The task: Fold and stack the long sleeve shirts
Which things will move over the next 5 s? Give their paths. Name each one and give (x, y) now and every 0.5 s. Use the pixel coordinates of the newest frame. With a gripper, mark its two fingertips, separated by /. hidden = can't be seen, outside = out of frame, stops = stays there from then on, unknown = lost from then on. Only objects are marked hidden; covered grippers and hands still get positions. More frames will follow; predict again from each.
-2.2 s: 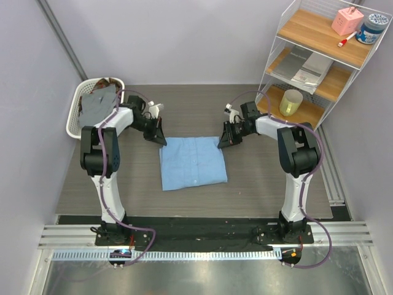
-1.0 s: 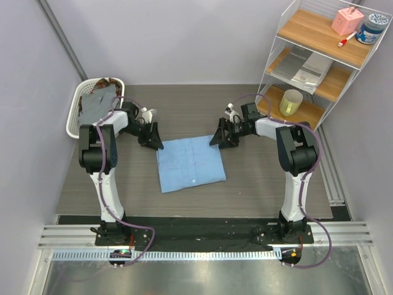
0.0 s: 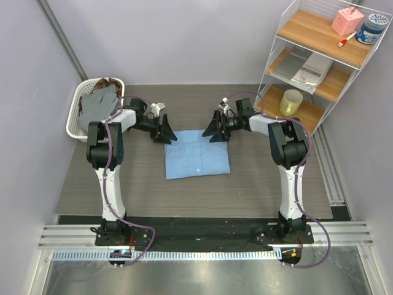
folded light blue shirt: (198, 154) (201, 152) (204, 149) (205, 150) (209, 167) (218, 178) (218, 176) (219, 174) (218, 174) (212, 167) (163, 112)
robot's left gripper: (171, 143)/(177, 139) (186, 173)/(192, 168) (182, 179)/(186, 176) (148, 142)/(159, 141) (141, 161)/(154, 157) (172, 172)/(180, 167) (188, 166)/(193, 161) (191, 169)/(195, 165) (197, 170)/(200, 166) (193, 165)/(193, 165) (156, 106)/(156, 106)
robot's right gripper: (202, 136)/(209, 142) (196, 166)/(203, 172) (214, 152)/(222, 157) (193, 141)/(204, 134) (203, 173)/(201, 158) (223, 184)/(223, 168) (229, 187)/(233, 173) (228, 185)/(232, 171) (228, 185)/(232, 171) (226, 180)/(233, 168) (235, 170)/(247, 160)

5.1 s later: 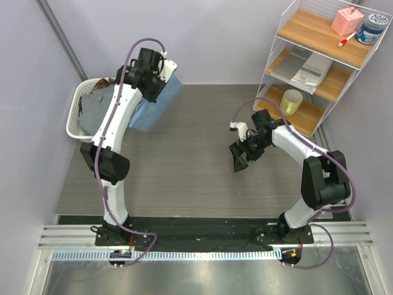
folded light blue shirt: (154, 103) (158, 142) (176, 154) (177, 154) (184, 155) (187, 156) (190, 162) (203, 170) (215, 178) stops
robot's left gripper: (153, 99)/(154, 99) (172, 159)/(173, 159) (205, 147)/(215, 156) (163, 151)/(165, 157) (207, 175)/(209, 179) (171, 128)/(178, 130) (172, 158)/(174, 162) (190, 153)/(196, 155) (184, 152)/(189, 155) (186, 158)/(190, 162) (188, 161)/(188, 161)
robot's right gripper: (235, 170)/(247, 160) (237, 169)/(249, 161) (240, 170)/(252, 164) (236, 168)/(248, 164) (239, 163)/(251, 161) (225, 154)/(236, 151) (233, 159)/(243, 159) (243, 161)/(252, 160) (235, 160)/(241, 157) (243, 175)/(252, 172) (245, 167)/(245, 167)

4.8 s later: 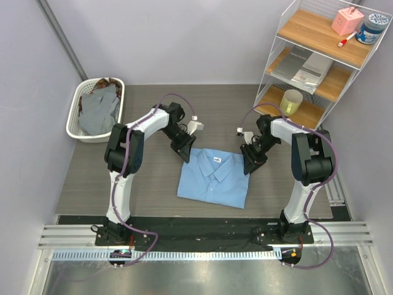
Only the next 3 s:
folded light blue shirt: (215, 178) (212, 170) (211, 167) (209, 167) (167, 175) (100, 178) (103, 175)
robot's left gripper: (187, 161)/(189, 162) (184, 156)/(184, 156) (173, 146)/(185, 153) (213, 157)/(218, 175) (169, 165)/(173, 183) (102, 168)/(106, 185) (113, 157)/(115, 175)
robot's right gripper: (245, 174)/(249, 173) (243, 159)/(244, 159) (234, 153)/(246, 151) (248, 145)/(262, 144) (248, 148)/(262, 147) stops

